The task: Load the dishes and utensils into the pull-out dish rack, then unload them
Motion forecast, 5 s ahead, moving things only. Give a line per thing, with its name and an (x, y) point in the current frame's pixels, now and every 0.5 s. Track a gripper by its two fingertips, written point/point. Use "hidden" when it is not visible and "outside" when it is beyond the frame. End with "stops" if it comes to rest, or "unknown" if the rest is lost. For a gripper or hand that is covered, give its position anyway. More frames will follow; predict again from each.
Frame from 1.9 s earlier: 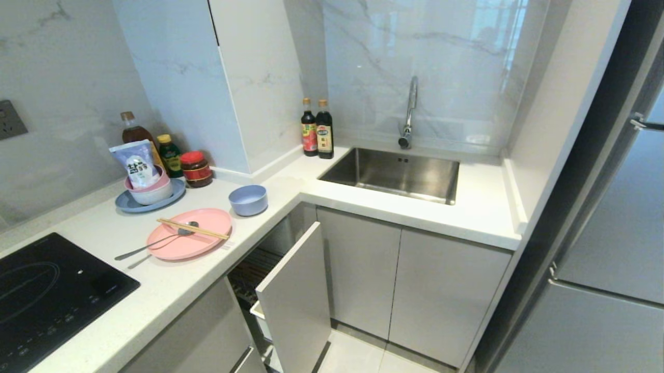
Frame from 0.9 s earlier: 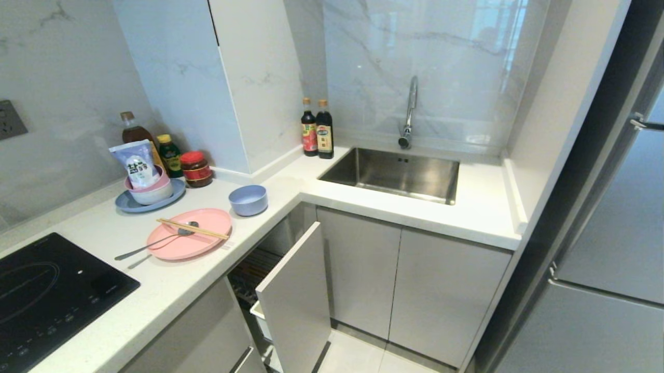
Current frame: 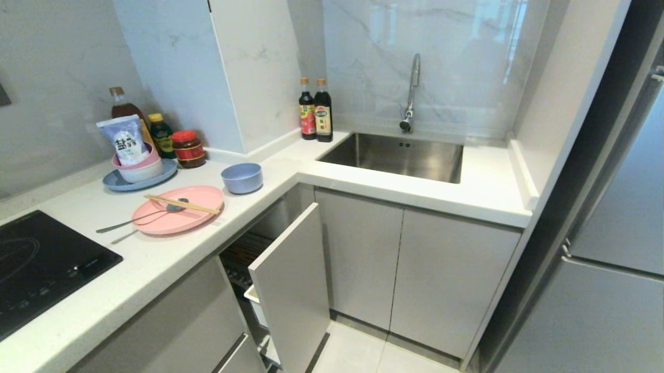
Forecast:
pull-out dish rack drawer: (274, 289) (271, 283) (268, 276) stops
blue bowl: (242, 178) (238, 165) (235, 151) stops
robot's left gripper: outside outside outside outside outside outside (164, 113)/(165, 113) (250, 172)/(251, 172) (267, 199)/(268, 199) (270, 207)/(271, 207) (270, 211)/(271, 211)

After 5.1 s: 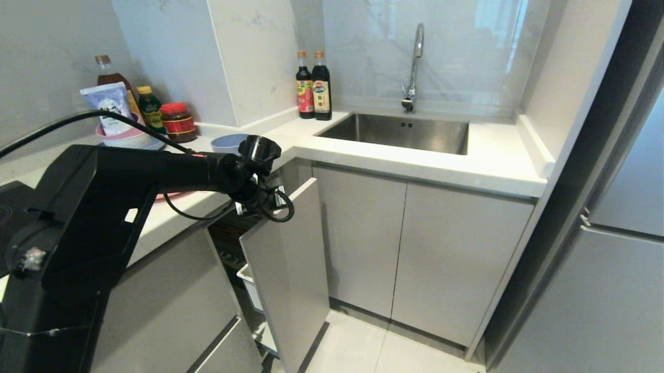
pull-out dish rack drawer: (270, 277) (282, 280) (294, 284) (305, 287) (312, 290) (319, 292) stops
robot's left gripper: (272, 211)/(272, 211) (289, 224)/(289, 224) (310, 234)/(311, 234) (336, 245)/(337, 245) (353, 255)/(353, 255) (362, 260)/(363, 260) (363, 262)/(363, 262) (337, 231)/(337, 230) (261, 143)/(261, 142) (52, 46)/(53, 46) outside

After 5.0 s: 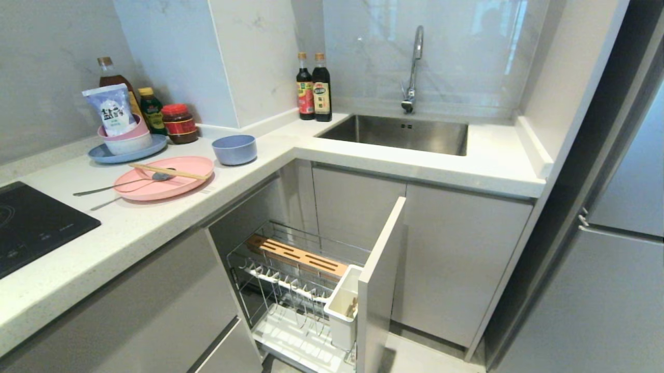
pull-out dish rack drawer: (321, 293) (321, 293) (321, 293) (321, 293) (321, 293) (320, 289) (317, 279) (315, 269) (312, 258) (309, 244) (309, 242)
blue bowl: (234, 149) (234, 149) (234, 149) (234, 149) (234, 149) (227, 140) (211, 121) (194, 102) (169, 77) (133, 46) (125, 40)

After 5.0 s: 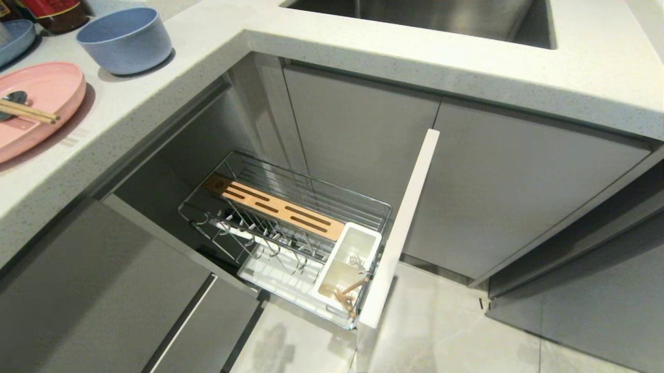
blue bowl: (125, 40) (125, 40) (125, 40) (125, 40) (125, 40) (125, 40) (125, 40) (125, 40) (124, 39) (123, 35) (120, 23)
robot's left gripper: outside outside outside outside outside outside outside (91, 17)/(157, 30) (127, 38)/(190, 53) (143, 48)/(193, 63) (168, 50)/(171, 51)

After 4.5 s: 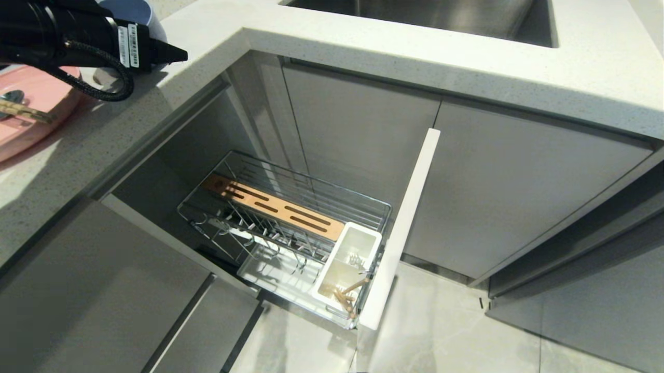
blue bowl: (122, 34) (119, 22) (117, 10) (124, 8) (172, 50) (221, 92) (263, 129) (288, 153) (308, 171) (312, 172) (317, 179)
robot's left gripper: (144, 48)/(191, 62) (169, 50)/(171, 51) (177, 33)/(180, 34) outside outside (217, 22)/(218, 19) (282, 103)/(282, 101) (314, 149)/(315, 147) (305, 141)/(305, 139) (309, 143)/(310, 142) (317, 160)/(318, 159)

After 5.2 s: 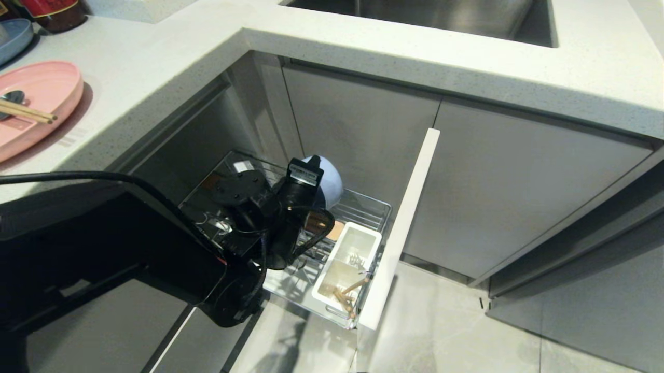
blue bowl: (320, 183) (321, 183) (322, 183) (323, 182) (323, 179) (327, 184) (328, 190) (328, 194) (325, 195) stops
robot's left gripper: (319, 162)/(319, 161) (324, 170)/(325, 169) (325, 169)/(326, 168) (323, 162)/(324, 161) (323, 156)/(323, 155) (328, 166)/(328, 165) (330, 172)/(330, 171) (330, 175)/(331, 171) (326, 180)/(331, 157) (324, 181)/(331, 149) (312, 194)/(323, 156)

